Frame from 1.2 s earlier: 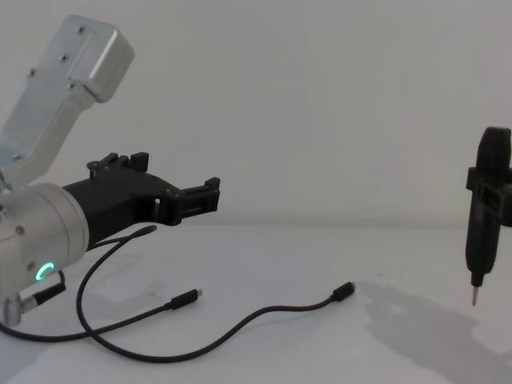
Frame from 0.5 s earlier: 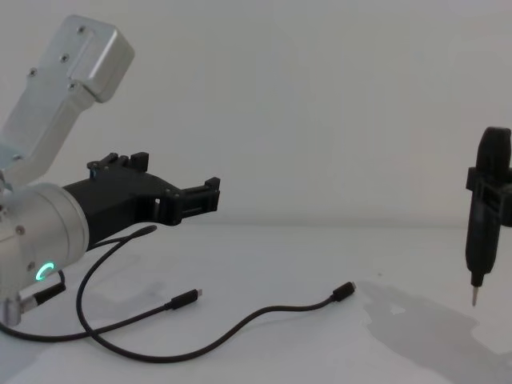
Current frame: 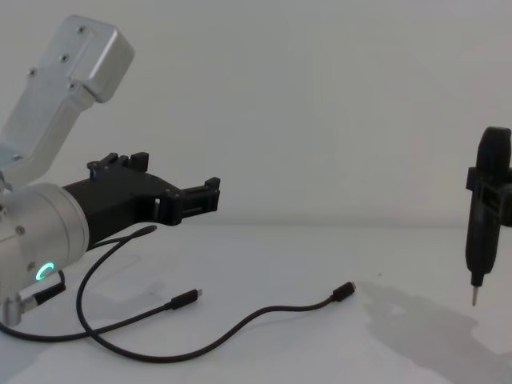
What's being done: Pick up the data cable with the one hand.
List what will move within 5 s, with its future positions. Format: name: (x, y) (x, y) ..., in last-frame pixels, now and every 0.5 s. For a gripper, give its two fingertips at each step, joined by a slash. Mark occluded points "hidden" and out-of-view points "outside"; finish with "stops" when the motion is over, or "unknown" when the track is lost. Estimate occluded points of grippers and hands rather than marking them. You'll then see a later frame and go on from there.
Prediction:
black test pen: (486, 208) (486, 208) (486, 208) (485, 206) (484, 204) (459, 193) (435, 183) (410, 172) (391, 164) (386, 163) (384, 167)
left gripper: (214, 191)/(142, 162) (214, 191)/(142, 162) (214, 191)/(142, 162) (216, 190)/(144, 162) (218, 188)/(147, 160) (243, 213)/(176, 182) (269, 238)/(204, 204) (294, 262)/(233, 226) (299, 288)/(241, 250) (303, 309)/(246, 269) (301, 317)/(247, 276)
right gripper: (472, 179)/(497, 175) (472, 179)/(497, 175) (472, 179)/(497, 175) (471, 178)/(496, 174) (470, 175)/(494, 171) (447, 165)/(471, 163) (424, 155)/(448, 154) (402, 145)/(425, 146) (383, 137)/(406, 138) (378, 136)/(400, 138) (376, 140)/(399, 143)

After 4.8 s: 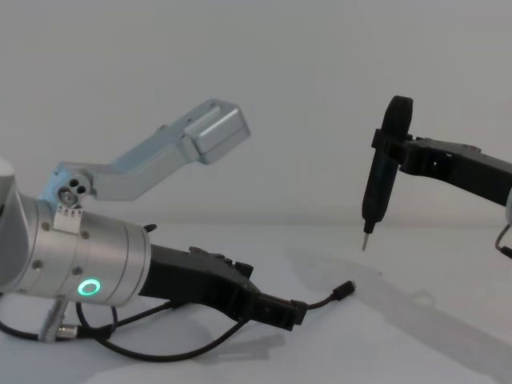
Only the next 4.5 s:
black test pen: (385, 166) (383, 168) (385, 170) (383, 178) (382, 185) (381, 193) (375, 197) (369, 200) (366, 203) (364, 204)
left gripper: (301, 313)/(246, 273) (302, 323)/(248, 281) (299, 329)/(246, 285) (289, 323)/(251, 291) (279, 317)/(257, 297) (270, 310)/(263, 303) stops
right gripper: (377, 139)/(399, 142) (376, 142)/(398, 144) (378, 143)/(400, 146) (376, 151)/(399, 153) (375, 158)/(397, 161) (374, 166)/(396, 168) (368, 171)/(390, 172) (362, 174)/(383, 176) (358, 178)/(379, 179) (356, 178)/(378, 180)

